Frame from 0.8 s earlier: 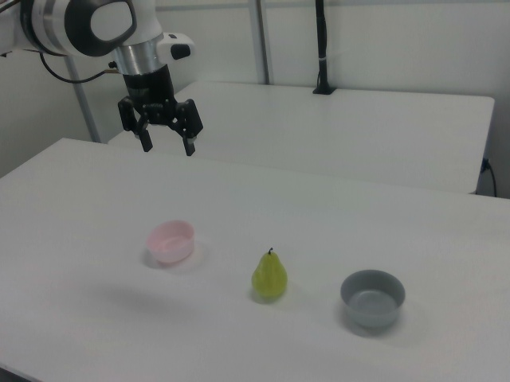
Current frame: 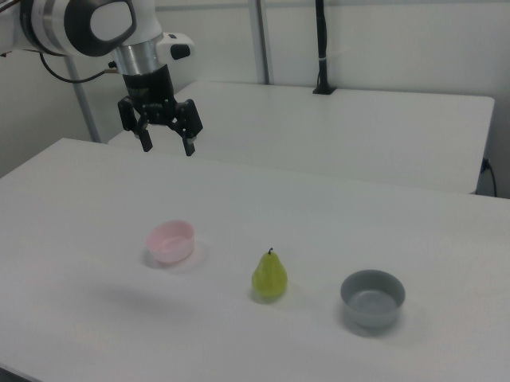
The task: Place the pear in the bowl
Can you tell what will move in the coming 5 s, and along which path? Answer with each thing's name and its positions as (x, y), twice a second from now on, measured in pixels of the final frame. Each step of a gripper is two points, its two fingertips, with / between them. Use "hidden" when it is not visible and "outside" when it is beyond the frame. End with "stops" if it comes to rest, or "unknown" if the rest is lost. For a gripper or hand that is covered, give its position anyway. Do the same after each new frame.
green pear: (269, 276) (269, 276) (269, 276) (269, 276) (269, 276) (269, 276) (269, 276) (268, 271) (242, 231) (217, 198) (192, 174)
gripper: (190, 154)/(151, 150) (194, 154)/(154, 152) (223, 162)/(178, 166) (253, 207)/(209, 205) (271, 240)/(230, 237) (284, 261)/(244, 258) (284, 273)/(252, 271) (281, 271)/(256, 269) (261, 232)/(235, 230) (233, 192)/(205, 189) (210, 164)/(184, 160)

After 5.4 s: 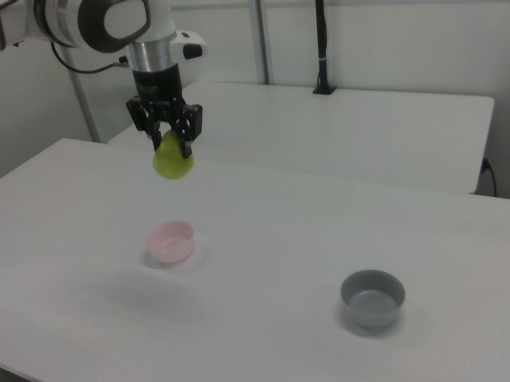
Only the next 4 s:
green pear: (173, 156) (169, 179) (165, 202) (166, 220) (172, 233) stops
gripper: (187, 156)/(162, 151) (173, 180)/(150, 175) (170, 205)/(149, 201) (177, 221)/(157, 217) (182, 229)/(160, 225) (187, 221)/(156, 215) (183, 189)/(150, 181) (180, 169)/(145, 158) (194, 163)/(158, 152)

